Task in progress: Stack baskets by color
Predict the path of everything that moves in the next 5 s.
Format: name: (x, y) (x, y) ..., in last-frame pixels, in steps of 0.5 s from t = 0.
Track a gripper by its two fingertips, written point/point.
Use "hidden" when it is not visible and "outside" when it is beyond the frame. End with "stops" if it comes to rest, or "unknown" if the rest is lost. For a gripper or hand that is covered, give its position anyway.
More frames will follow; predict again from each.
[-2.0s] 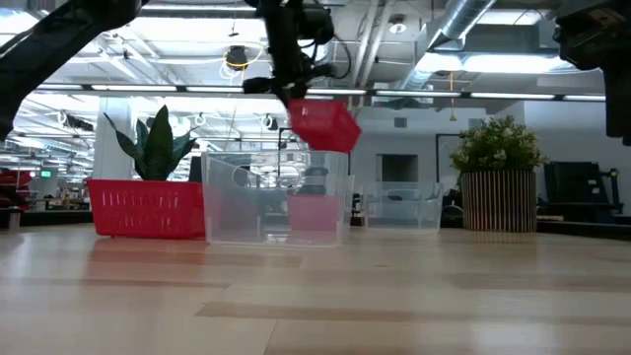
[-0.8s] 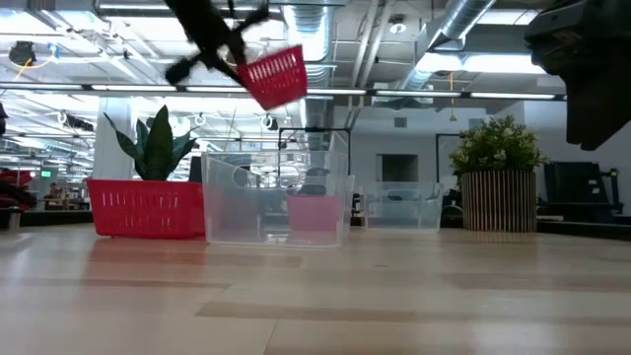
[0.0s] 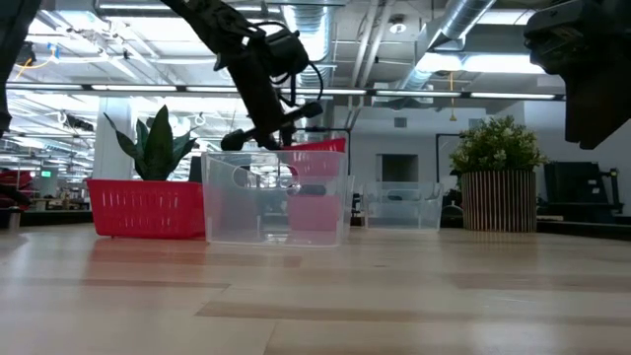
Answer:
red plastic basket: (314, 159) (314, 159) (314, 166) (314, 177) (314, 186) (314, 198) (314, 208) stops
red plastic basket: (155, 208) (155, 208) (155, 208) (155, 208) (155, 208) (155, 208) (155, 208) (155, 208) (155, 208) (146, 208) (172, 140)
robot's left gripper: (292, 168)/(292, 168) (290, 167)/(290, 167) (289, 179)/(289, 179) (296, 184)/(296, 184) (292, 185)/(292, 185) (290, 186)/(295, 184) (287, 165)/(304, 160) (185, 98)/(206, 93) (116, 176)/(142, 174) (109, 205)/(120, 204) (135, 153)/(135, 153)

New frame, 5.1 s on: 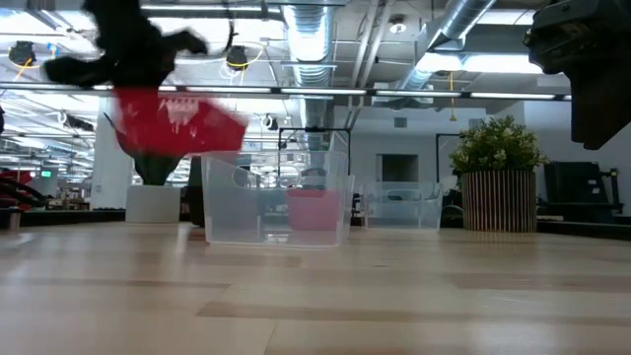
red plastic basket: (178, 123) (273, 102) (311, 159) (316, 170) (322, 176) (323, 186) (324, 192) (325, 200) (326, 205) stops
robot's left gripper: (153, 127)/(153, 127) (254, 104)/(254, 104) (290, 163)/(290, 163) (293, 169)/(293, 168) (300, 179)/(300, 179) (298, 180)/(298, 180) (295, 181)/(303, 179) (295, 168)/(312, 162) (284, 116)/(302, 107) (231, 144)/(254, 141) (216, 193)/(247, 189)

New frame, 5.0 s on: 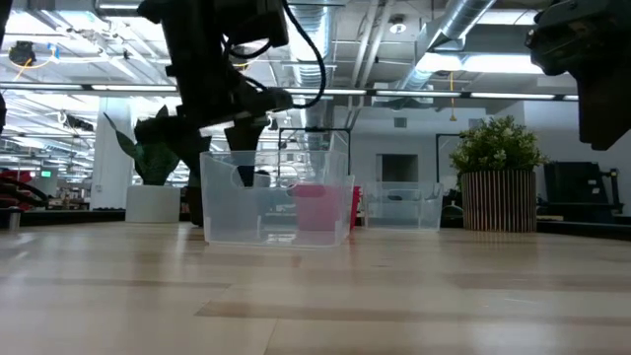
clear plastic bin: (276, 198) (270, 170) (314, 99) (363, 74) (388, 125) (394, 143) (394, 153) (393, 156) (390, 158) (391, 172) (390, 164)
robot's left gripper: (216, 193)/(247, 189) (214, 217)/(215, 217) (295, 119)/(295, 119) (342, 100)/(342, 100) (362, 144)/(362, 144) (362, 161)/(362, 161) (362, 166)/(362, 166) (360, 168)/(360, 168) (358, 170)/(358, 170) (362, 188)/(362, 188) (360, 174)/(360, 174)

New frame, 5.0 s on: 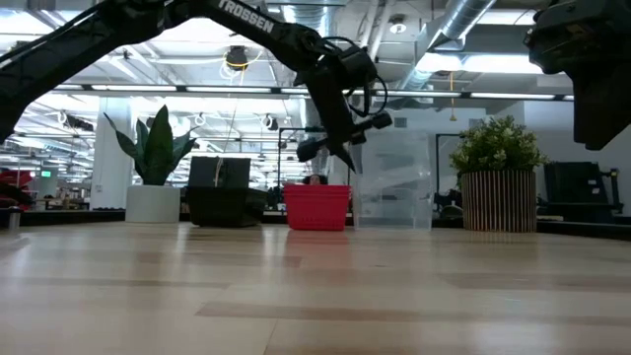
clear plastic bin: (390, 164) (386, 170) (386, 172) (383, 171) (380, 169) (378, 167) (377, 169) (385, 191) stops
robot's left gripper: (360, 174)/(360, 174) (351, 182)/(351, 182) (355, 188)/(355, 188) (354, 188)/(354, 188) (349, 184)/(349, 184) (347, 179)/(347, 179) (347, 179)/(349, 178) (346, 179)/(358, 174) (344, 129)/(354, 122) (335, 28)/(343, 17) outside
robot's right gripper: (580, 144)/(593, 150) (576, 143)/(588, 150) (576, 143)/(588, 150) (577, 144)/(589, 150) (578, 145)/(590, 151) (572, 144)/(585, 150) (572, 144)/(585, 150) (571, 144)/(584, 150) (601, 133)/(615, 140) outside outside

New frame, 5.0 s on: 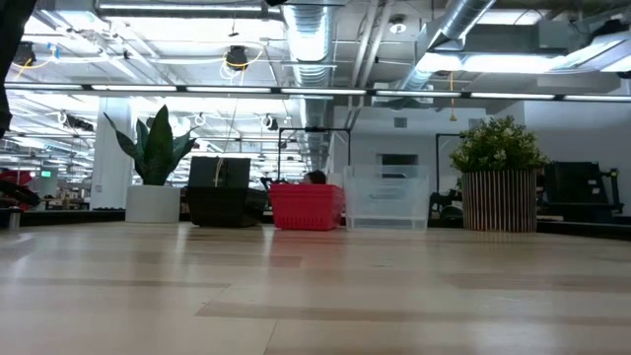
frosted white plastic bin: hidden (582, 200) (472, 201) (472, 201) (453, 201) (435, 201) (435, 201) (431, 199) (414, 171) (390, 126) (366, 80)
robot's left gripper: outside outside outside outside outside (258, 14)/(273, 4) (298, 113)/(328, 94) (331, 177)/(366, 155) (334, 240)/(351, 231) (362, 151)/(362, 151) (335, 96)/(335, 96)
robot's right gripper: outside (503, 201)/(510, 205) (376, 116)/(384, 128) (551, 142)/(563, 141) (536, 193)/(548, 193) (507, 104)/(519, 109) (547, 64)/(562, 71) (551, 68)/(566, 75) (553, 67)/(568, 74) (563, 73)/(577, 78) (607, 66)/(622, 69)

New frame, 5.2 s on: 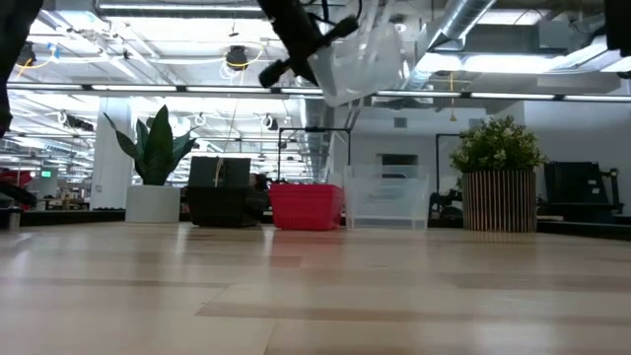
frosted white plastic bin: (357, 62) (369, 98) (381, 133) (382, 150) (382, 152) (382, 159) (385, 169) stops
robot's left gripper: (335, 96)/(335, 96) (355, 130)/(355, 130) (361, 151)/(361, 151) (351, 172)/(351, 172) (351, 173)/(351, 173) (350, 174)/(357, 171) (351, 156)/(363, 152) (338, 117)/(350, 113) (327, 52)/(337, 44) (321, 29)/(331, 20) (322, 28)/(332, 19)
robot's right gripper: (617, 56)/outside (614, 49)/(629, 55) (615, 49)/(629, 55) (617, 47)/(629, 53) (623, 45)/outside (627, 43)/outside (602, 44)/(614, 51) (491, 69)/(503, 72) (415, 97)/(420, 98) (422, 129)/(435, 132) (416, 154)/(431, 154)

